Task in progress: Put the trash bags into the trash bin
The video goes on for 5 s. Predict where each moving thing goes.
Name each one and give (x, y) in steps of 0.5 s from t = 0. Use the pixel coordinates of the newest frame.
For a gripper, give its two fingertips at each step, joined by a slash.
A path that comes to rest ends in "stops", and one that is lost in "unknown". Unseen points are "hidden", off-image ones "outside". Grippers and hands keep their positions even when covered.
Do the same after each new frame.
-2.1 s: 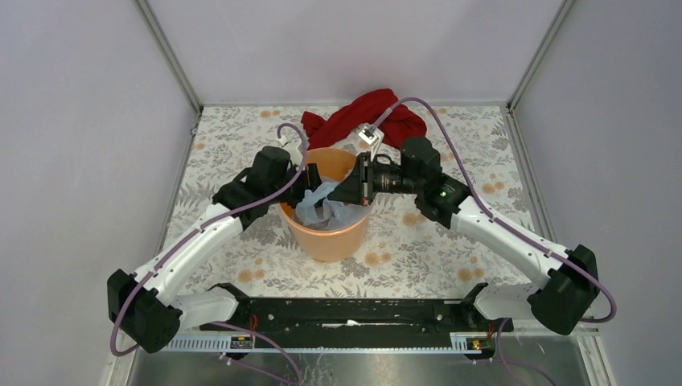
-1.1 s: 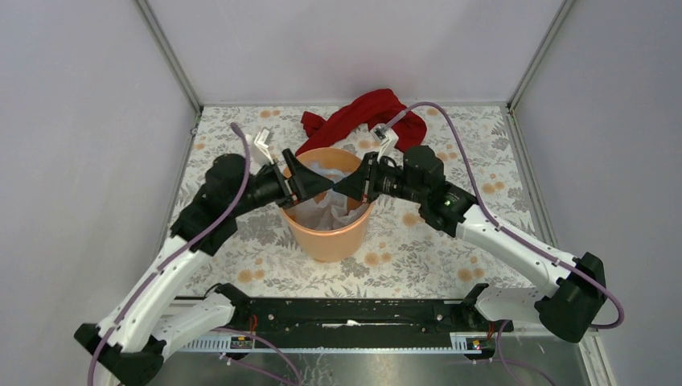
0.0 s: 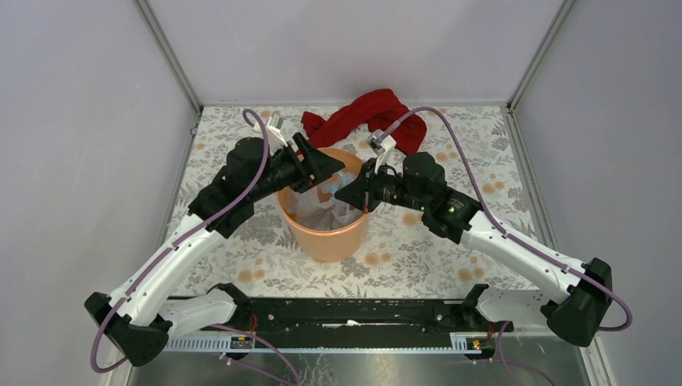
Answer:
robot's left gripper: (331, 172)/(343, 163) (338, 172)/(346, 167) (330, 178)/(330, 178) (321, 196)/(321, 196) (317, 202)/(317, 202) (309, 200)/(309, 200) (271, 203)/(271, 203) (255, 218)/(255, 218) (246, 232)/(246, 232) (219, 215)/(219, 215) (242, 234)/(242, 234)
robot's right gripper: (335, 194)/(335, 194) (331, 196)/(331, 196) (339, 202)/(355, 190) (343, 183)/(364, 162) (328, 202)/(341, 176) (329, 187)/(335, 178) (357, 154)/(357, 154) (392, 150)/(392, 150) (409, 179)/(409, 179) (423, 177)/(423, 177) (400, 196)/(409, 194)

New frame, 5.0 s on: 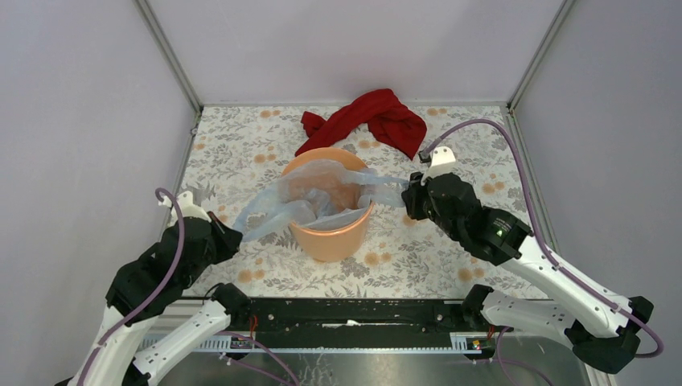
translucent blue trash bag: (319, 197) (317, 198) (317, 198) (318, 199) (322, 198) (326, 208) (327, 204) (328, 202) (329, 203) stops
robot's left gripper: (241, 233)/(241, 233) (249, 235)/(249, 235) (249, 237)/(249, 237) (243, 240)/(243, 240) (237, 237)/(237, 237) (234, 239)/(234, 239) (261, 227)/(261, 227) (265, 215)/(265, 215) (264, 218)/(264, 218) stops
robot's right gripper: (402, 193)/(408, 192) (379, 200)/(407, 207) (367, 194)/(388, 206) (377, 190)/(383, 194) (392, 199)/(392, 199) (400, 220)/(400, 220) (387, 223)/(388, 223) (386, 217)/(389, 216) (392, 212)/(415, 202) (359, 188)/(378, 167) (351, 174)/(358, 167)

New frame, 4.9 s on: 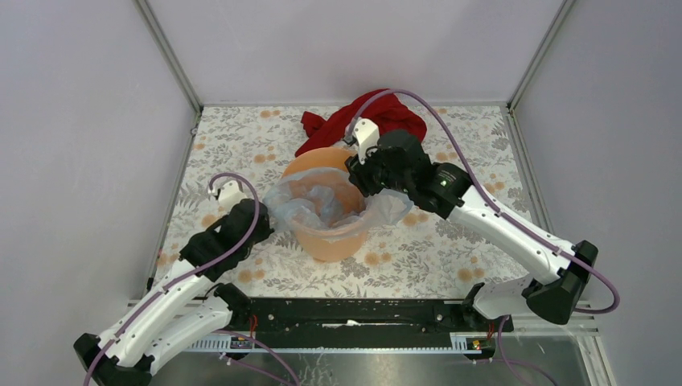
translucent blue trash bag: (334, 204) (333, 200) (332, 198) stops
robot's left gripper: (264, 221)/(264, 221) (244, 228)/(268, 212) (247, 202)/(278, 192) (257, 180)/(286, 172) (263, 176)/(286, 169) (269, 176)/(295, 173) (275, 172)/(286, 170) (273, 165)/(279, 163) (270, 170)/(278, 168) (275, 178)/(279, 176) (277, 189)/(282, 188)
robot's right gripper: (350, 178)/(359, 169) (355, 160)/(355, 160) (354, 162)/(354, 162) (356, 154)/(356, 154) (354, 144)/(354, 144) (352, 145)/(352, 145) (351, 144)/(351, 144) (351, 143)/(351, 143) (346, 142)/(347, 142) (345, 145)/(346, 144) (351, 151)/(361, 150)

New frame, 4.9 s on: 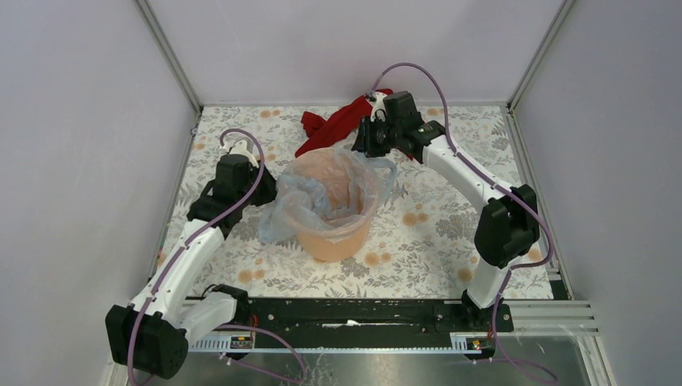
translucent blue trash bag: (327, 195) (337, 191) (346, 188) (336, 194) (327, 197) (328, 199) (333, 199) (338, 199) stops
orange trash bin: (331, 204) (340, 200) (347, 197) (336, 202) (327, 207) (327, 208) (334, 208) (339, 207) stops
robot's left gripper: (277, 188)/(281, 187) (291, 186)/(298, 183) (290, 171)/(311, 164) (239, 165)/(269, 155) (224, 197)/(249, 181) (270, 219)/(283, 207) (293, 228)/(294, 226) (303, 237)/(303, 237) stops
robot's right gripper: (351, 154)/(356, 153) (388, 148)/(413, 148) (398, 176)/(421, 177) (375, 193)/(399, 192) (381, 189)/(407, 184) (378, 194)/(388, 192) (379, 200)/(381, 200) (378, 202)/(380, 202) (379, 205)/(385, 204) (407, 168)/(437, 165) (395, 169)/(426, 162)

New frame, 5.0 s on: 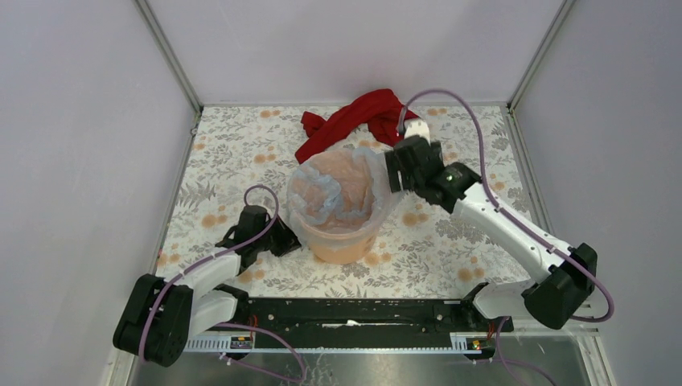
robot's right gripper: (398, 178)/(427, 171) (395, 211)/(422, 205) (404, 193)/(435, 194) (354, 153)/(384, 143) (336, 187)/(355, 181) (319, 183)/(332, 179) (312, 204)/(341, 193) (349, 201)/(379, 191) (325, 213)/(353, 200) (327, 226)/(353, 213) (327, 228)/(353, 216)

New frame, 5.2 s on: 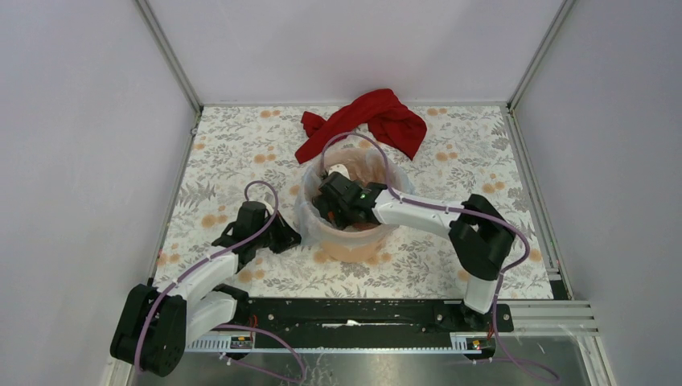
translucent blue trash bag: (348, 198) (348, 198) (348, 197) (347, 198) (346, 198) (346, 197) (349, 197) (352, 196) (354, 198) (348, 201) (324, 211)
orange trash bin: (351, 205) (351, 204) (351, 204) (351, 204) (351, 204) (353, 203) (353, 203) (354, 203) (355, 203) (349, 205) (326, 215)
robot's left gripper: (304, 239)/(304, 239) (304, 239)/(304, 239) (305, 238)/(305, 238) (306, 234)/(306, 234) (306, 235)/(306, 235) (306, 235)/(306, 235) (298, 236)/(302, 234) (287, 227)/(297, 221) (262, 189)/(280, 182) (247, 161)/(268, 157) (241, 154)/(262, 151)
robot's right gripper: (329, 224)/(356, 212) (340, 204)/(367, 193) (349, 186)/(373, 177) (343, 202)/(370, 191) (343, 224)/(369, 213) (344, 223)/(370, 212) (341, 207)/(369, 195) (343, 180)/(373, 167) (391, 147)/(425, 142) (387, 176)/(403, 173) (348, 182)/(351, 182)

